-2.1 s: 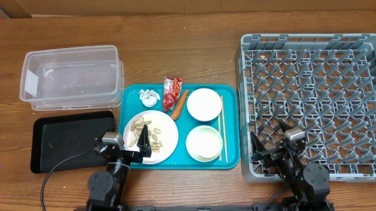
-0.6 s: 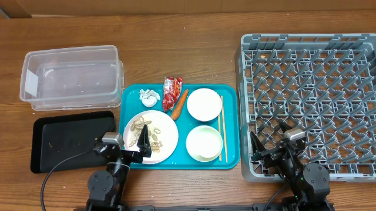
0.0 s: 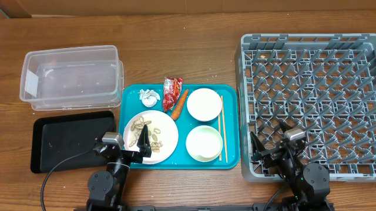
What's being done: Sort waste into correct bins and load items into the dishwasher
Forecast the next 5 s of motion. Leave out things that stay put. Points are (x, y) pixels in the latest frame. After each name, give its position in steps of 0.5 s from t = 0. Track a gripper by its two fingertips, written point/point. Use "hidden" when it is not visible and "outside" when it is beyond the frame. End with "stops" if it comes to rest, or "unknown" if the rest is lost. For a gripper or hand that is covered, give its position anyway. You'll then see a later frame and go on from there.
robot's left gripper: (116, 124)/(145, 126) (116, 124)/(145, 126) (116, 124)/(145, 126) (116, 124)/(145, 126) (116, 124)/(145, 126) (116, 124)/(145, 126) (116, 124)/(145, 126) (116, 124)/(145, 126) (116, 124)/(145, 126) (119, 117)/(149, 125) (119, 106)/(151, 111)
robot's right gripper: (252, 133)/(281, 124) (252, 133)/(281, 124) (252, 133)/(281, 124) (252, 133)/(281, 124) (252, 133)/(281, 124) (252, 133)/(281, 124) (252, 133)/(281, 124) (252, 133)/(281, 124) (252, 133)/(281, 124) (256, 131)/(286, 118) (263, 112)/(295, 106)

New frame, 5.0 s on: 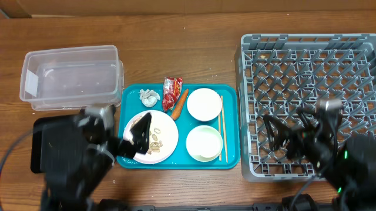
white cup: (205, 142) (205, 142) (205, 142) (205, 142) (209, 144) (214, 122) (224, 95) (230, 94) (231, 92) (272, 92) (280, 110)
white bowl: (204, 144) (204, 144) (204, 144) (204, 144) (204, 144) (215, 149) stops
robot's left gripper: (117, 107)/(150, 113) (168, 115)/(192, 116) (192, 127)/(206, 132) (198, 133)/(202, 134) (201, 140)/(204, 142) (206, 120)/(206, 120) (207, 79)/(207, 79) (223, 87)/(223, 87) (227, 85)/(226, 88) (220, 76)/(223, 83) (217, 74)/(222, 80)
robot's right gripper: (263, 115)/(295, 108) (260, 99)/(290, 103) (286, 98)/(314, 116) (288, 98)/(316, 116) (288, 98)/(316, 116) (288, 98)/(316, 116) (251, 94)/(270, 88) (243, 100)/(251, 85) (232, 107)/(236, 95) (266, 102)/(280, 101) (286, 126)/(304, 136)

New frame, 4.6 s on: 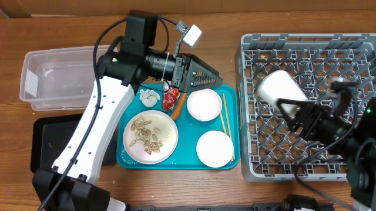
white cup: (282, 93) (279, 115) (273, 132) (267, 138) (267, 138) (267, 138) (267, 138) (267, 138) (268, 140) (271, 144) (271, 144)
white bowl: (215, 149) (215, 149) (215, 149) (215, 149) (215, 149) (215, 149) (215, 149) (215, 149) (215, 149) (213, 149) (222, 115)
robot's left gripper: (218, 75)/(221, 81) (217, 74)/(222, 80) (217, 73)/(222, 80) (217, 92)/(232, 98) (188, 138)/(206, 146) (188, 142)/(202, 148) (172, 118)/(188, 120) (123, 85)/(154, 77) stops
robot's right gripper: (280, 104)/(295, 108) (283, 127)/(301, 137) (271, 134)/(293, 143) (274, 113)/(299, 122) (288, 97)/(317, 108) (285, 101)/(313, 113) (244, 140)/(263, 138) (223, 146)/(239, 141) (223, 146)/(234, 143) (231, 147)/(231, 147) (244, 113)/(244, 113)

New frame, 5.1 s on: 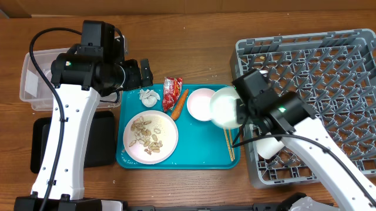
white bowl: (230, 108) (256, 96) (283, 83) (300, 75) (299, 75) (288, 79) (275, 90) (267, 93) stops
pale pink bowl: (204, 104) (204, 104) (204, 104) (204, 104) (204, 104) (204, 104) (204, 104) (204, 104) (204, 106) (201, 111) (198, 117)
robot's right gripper: (252, 108)/(252, 108) (309, 84)/(309, 84) (309, 86)/(309, 86) (308, 84)/(309, 84) (303, 85)/(306, 86) (292, 87)/(297, 88) (241, 92)/(259, 92) (208, 112)/(225, 112) (212, 120)/(226, 119) (210, 119)/(223, 120) (215, 122)/(216, 122)

